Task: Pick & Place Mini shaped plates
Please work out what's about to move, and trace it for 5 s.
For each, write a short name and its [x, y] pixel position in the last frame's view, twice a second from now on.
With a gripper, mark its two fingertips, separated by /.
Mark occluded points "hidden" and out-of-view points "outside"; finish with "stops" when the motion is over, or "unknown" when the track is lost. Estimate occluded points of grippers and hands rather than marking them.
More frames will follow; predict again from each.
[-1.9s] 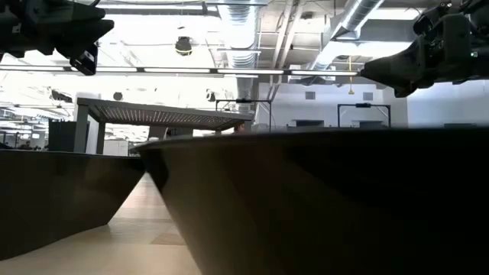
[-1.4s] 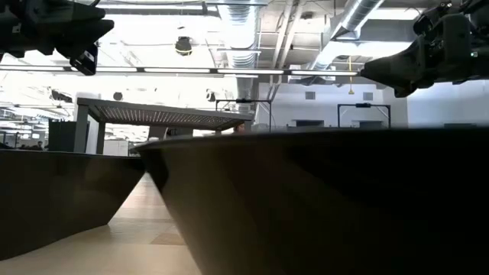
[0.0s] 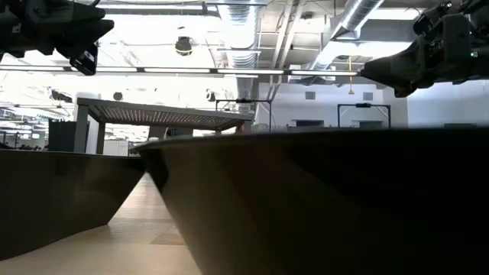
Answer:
black square mini dish: hidden hidden hidden hidden hidden hidden hidden hidden hidden [76, 155] [108, 102]
robot's left gripper: [111, 23]/[104, 15] [111, 23]/[104, 15] [111, 23]/[103, 14] [111, 22]/[103, 14] [111, 17]/[103, 8] outside [105, 53]/[97, 41] [81, 148]/[68, 141] [84, 163]/[74, 160] [79, 174]/[77, 174] [133, 45]/[133, 45]
robot's right gripper: [363, 68]/[360, 73] [363, 68]/[360, 73] [363, 68]/[360, 73] [363, 68]/[360, 73] [363, 68]/[360, 73] [363, 53]/[360, 59] [362, 30]/[361, 37] [361, 35]/[360, 43] [353, 25]/[346, 40] [324, 29]/[320, 41] [307, 23]/[306, 34]

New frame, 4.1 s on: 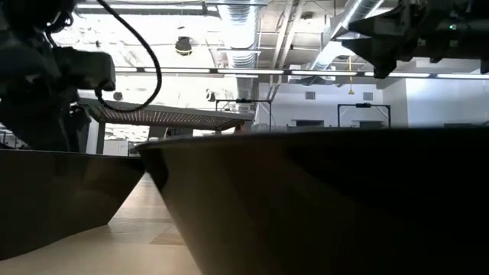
black square mini dish: hidden [76, 155] [118, 86] [128, 72] [118, 90] [116, 94] stops
robot's left gripper: [81, 172]/[71, 171] [76, 166]/[76, 166] [146, 34]/[146, 34] [134, 79]/[134, 79] [125, 96]/[125, 96] [124, 97]/[124, 98] [144, 68]/[143, 68] [177, 59]/[173, 55] [231, 96]/[227, 98] [248, 144]/[244, 151] [246, 164]/[243, 171]
robot's right gripper: [347, 28]/[341, 43] [320, 29]/[317, 41] [304, 23]/[303, 34] [294, 30]/[293, 40] [293, 31]/[293, 42] [293, 30]/[293, 41] [293, 32]/[293, 43] [295, 49]/[295, 59] [300, 70]/[300, 81] [321, 127]/[325, 133] [320, 125]/[323, 133]

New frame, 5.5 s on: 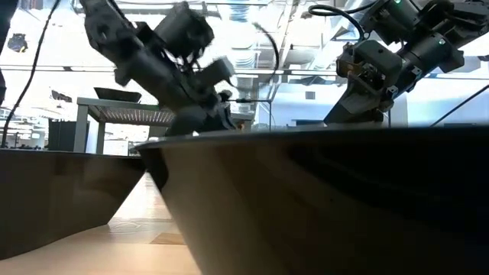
black square mini dish: hidden [205, 32] [165, 59] [130, 83] [124, 91] [122, 95] [122, 95] [122, 95] hidden hidden [122, 95]
robot's left gripper: [246, 147]/[246, 147] [198, 34]/[198, 34] [146, 52]/[146, 52] [125, 78]/[125, 78] [124, 82]/[124, 82] [132, 71]/[132, 71] [152, 25]/[146, 18] [171, 97]/[159, 95] [189, 168]/[165, 176] [189, 174]/[185, 175] [195, 62]/[194, 62]
robot's right gripper: [324, 124]/[325, 132] [317, 112]/[318, 121] [303, 57]/[300, 69] [303, 58]/[301, 69] [303, 59]/[301, 70] [304, 62]/[302, 72] [304, 61]/[302, 72] [304, 62]/[302, 73] [300, 66]/[299, 77] stops

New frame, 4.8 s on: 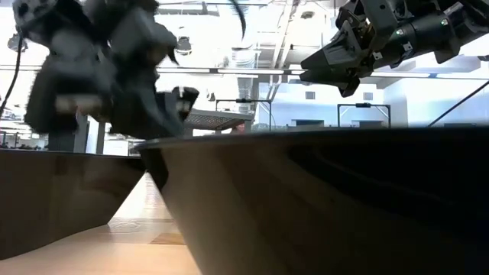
black curved mini plate: hidden [200, 40] [188, 76] [180, 92] [174, 102] [171, 105] stops
robot's left gripper: [190, 147]/[189, 147] [190, 23]/[190, 23] [189, 69]/[189, 69] [182, 83]/[182, 83] [181, 97]/[181, 97] [187, 80]/[189, 81] [171, 30]/[166, 25] [165, 29]/[159, 24] stops
robot's right gripper: [300, 67]/[299, 77] [300, 67]/[299, 77] [300, 67]/[299, 77] [300, 67]/[299, 77] [300, 67]/[299, 77] [300, 67]/[299, 77] [300, 56]/[298, 68] [258, 34]/[253, 48] [293, 84]/[293, 86] [390, 151]/[385, 147] [402, 180]/[397, 174]

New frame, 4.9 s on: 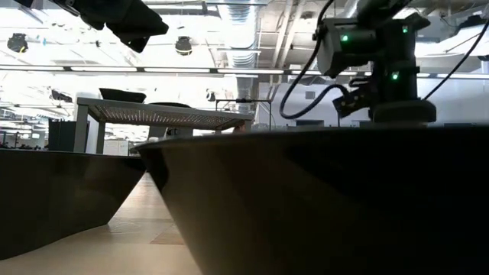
black shallow mini plate: hidden hidden hidden hidden hidden hidden hidden [227, 39] [225, 59] [223, 84] [222, 105]
robot's left gripper: [165, 29]/[159, 23] [165, 29]/[159, 24] [165, 29]/[159, 24] [165, 29]/[159, 24] [165, 29]/[159, 23] [165, 29]/[159, 23] [165, 29]/[159, 23] [166, 28]/[160, 22] [167, 25]/[161, 19] [170, 15]/[165, 9] [170, 16]/[165, 9]
robot's right gripper: [398, 176]/[395, 171] [403, 182]/[399, 176] [401, 181]/[399, 178] [395, 182]/[393, 177] [401, 194]/[397, 188] [399, 194]/[399, 193] [352, 132]/[352, 132] [220, 34]/[220, 34] [230, 54]/[230, 54] [215, 88]/[215, 88] [210, 100]/[210, 100]

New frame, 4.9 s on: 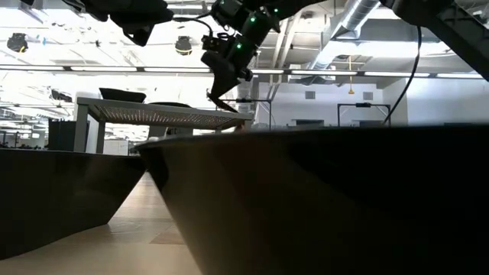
robot's right gripper: [210, 99]/[210, 99] [208, 115]/[208, 115] [205, 115]/[209, 114] [222, 68]/[225, 67] [291, 53]/[293, 54] [323, 151]/[323, 150] [308, 175]/[306, 173] [312, 172]/[310, 168] [314, 177]/[313, 175] [314, 179]/[313, 177] [318, 187]/[318, 186]

